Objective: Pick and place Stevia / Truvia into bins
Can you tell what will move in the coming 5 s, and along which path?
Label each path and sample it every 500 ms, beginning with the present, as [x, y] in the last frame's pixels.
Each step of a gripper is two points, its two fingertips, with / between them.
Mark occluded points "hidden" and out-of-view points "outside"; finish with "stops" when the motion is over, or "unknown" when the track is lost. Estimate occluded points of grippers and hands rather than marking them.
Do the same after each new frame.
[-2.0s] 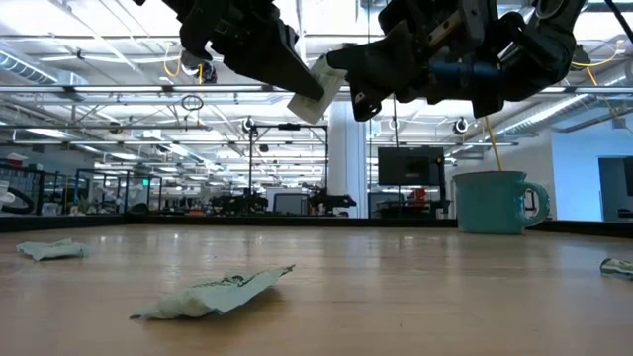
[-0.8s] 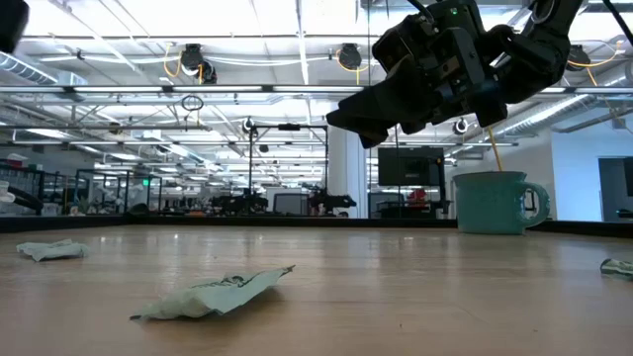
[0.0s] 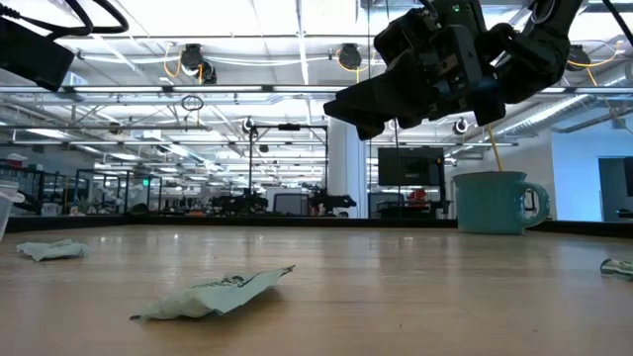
green sweetener packet: [52, 250] [52, 250] [52, 250] [52, 250] [52, 250] [52, 250] [52, 250] [67, 249] [91, 246] [115, 243] [115, 243]
robot's left gripper: outside outside [44, 73]/[28, 40] outside outside outside outside outside [96, 244]/[91, 246] [226, 210]/[224, 212] [135, 138]/[134, 137]
robot's right gripper: [335, 100]/[326, 109] [335, 99]/[325, 107] [333, 91]/[323, 100] [339, 110]/[328, 119] [338, 107]/[327, 115] [338, 109]/[328, 116] [339, 113]/[329, 120] [340, 113]/[329, 120] [337, 105]/[327, 112] [338, 106]/[327, 113] [341, 115]/[330, 123]

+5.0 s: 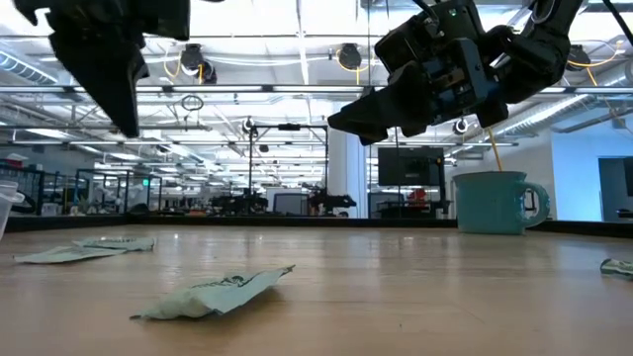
robot's left gripper: [135, 138]/[134, 137] [115, 196]/[115, 196] [107, 197]/[106, 196] [99, 216]/[102, 213] [82, 235]/[85, 233] [83, 235]/[86, 233] [87, 233]/[87, 233] [102, 189]/[102, 188] [87, 229]/[90, 226] [79, 244]/[82, 242] [80, 241]/[84, 237]

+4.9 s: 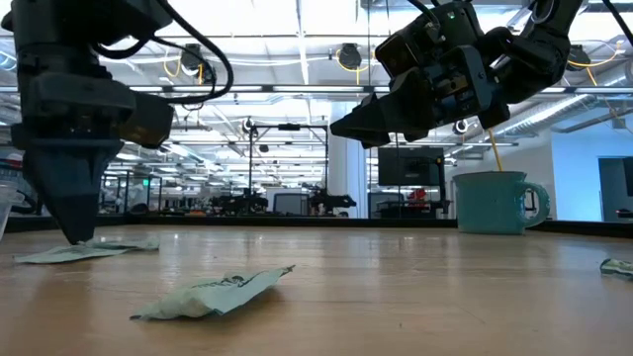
green sweetener packet: [119, 244] [119, 245] [120, 246] [89, 221] [10, 138] hidden hidden hidden hidden hidden hidden
robot's left gripper: [79, 241]/[83, 237] [94, 239]/[99, 234] [89, 246]/[91, 243] [111, 204]/[111, 204] outside outside outside [148, 118]/[150, 114] [193, 104]/[194, 102] [207, 108]/[208, 106] [208, 110]/[210, 109]
robot's right gripper: [344, 123]/[332, 129] [343, 121]/[332, 128] [343, 121]/[332, 128] [343, 122]/[332, 128] [346, 128]/[334, 134] [345, 128]/[334, 134] [353, 118]/[339, 127] [447, 201]/[429, 196] outside outside outside

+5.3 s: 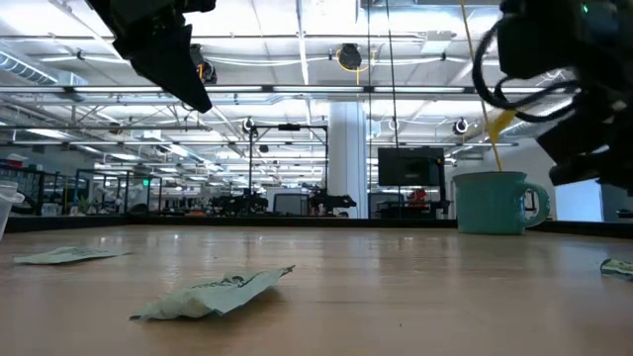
green sweetener packet: hidden hidden [618, 226] [404, 172] [189, 118] [60, 86] [3, 180] stops
robot's left gripper: [208, 110]/[210, 109] [209, 110]/[211, 108] [210, 109]/[212, 107] [197, 90]/[201, 95] [181, 100]/[186, 104] [178, 69]/[184, 70] [185, 69]/[191, 69] [186, 77]/[192, 76] [195, 87]/[196, 83] [225, 97]/[224, 89] [227, 114]/[226, 108]
robot's right gripper: outside outside [623, 227]/[622, 227] [328, 62]/[328, 62] [155, 74]/[156, 74] [59, 70]/[59, 70] [11, 105]/[16, 104] [6, 78]/[27, 79] [220, 128]/[212, 130] [425, 109]/[417, 111] [595, 144]/[565, 154]

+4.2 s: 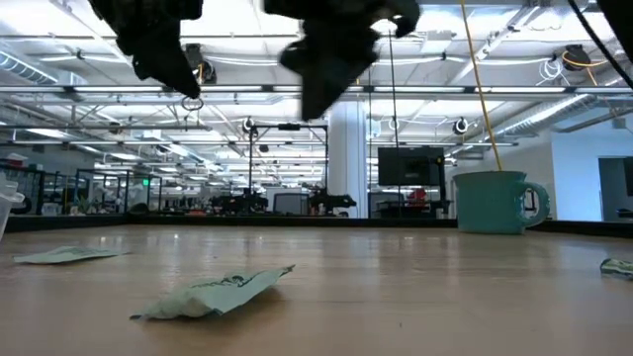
green sweetener packet: [620, 268] [620, 268] [620, 268] [620, 268] [620, 268] [620, 268] [605, 266] [574, 261] hidden hidden hidden
robot's left gripper: [199, 96]/[199, 92] [225, 107]/[224, 100] [228, 114]/[228, 109] [230, 115]/[230, 110] [229, 115]/[229, 110] [226, 115]/[226, 110] [226, 115]/[226, 110] [227, 115]/[226, 110] [229, 108]/[228, 102] [214, 49]/[217, 47] [211, 41]/[214, 39]
robot's right gripper: [313, 122]/[305, 124] [479, 118]/[470, 122] [602, 140]/[568, 148] outside/[574, 173] outside/[605, 253] outside/[576, 320] outside/[606, 328] [538, 269]/[527, 267] [406, 176]/[403, 176] [188, 55]/[188, 55] [37, 67]/[39, 68]

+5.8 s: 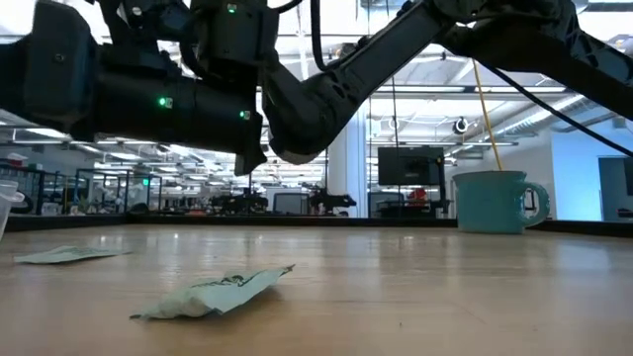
green sweetener packet: [214, 295] [214, 295] [214, 295] [214, 295] [214, 295] [214, 295] [214, 295] [214, 295] [216, 295] [223, 291] [230, 285]
robot's left gripper: [211, 41]/[214, 38] [204, 62]/[204, 59] [192, 77]/[193, 73] [211, 59]/[213, 54] [221, 90]/[219, 80] [261, 120]/[259, 107] [270, 149]/[263, 125] [284, 197]/[256, 168] [257, 256]/[219, 239] [234, 308]/[196, 311] [220, 300]/[218, 300]
robot's right gripper: outside outside outside [319, 92]/[295, 103] [444, 135]/[427, 139] [430, 141]/[417, 143] [430, 125]/[417, 128] stops

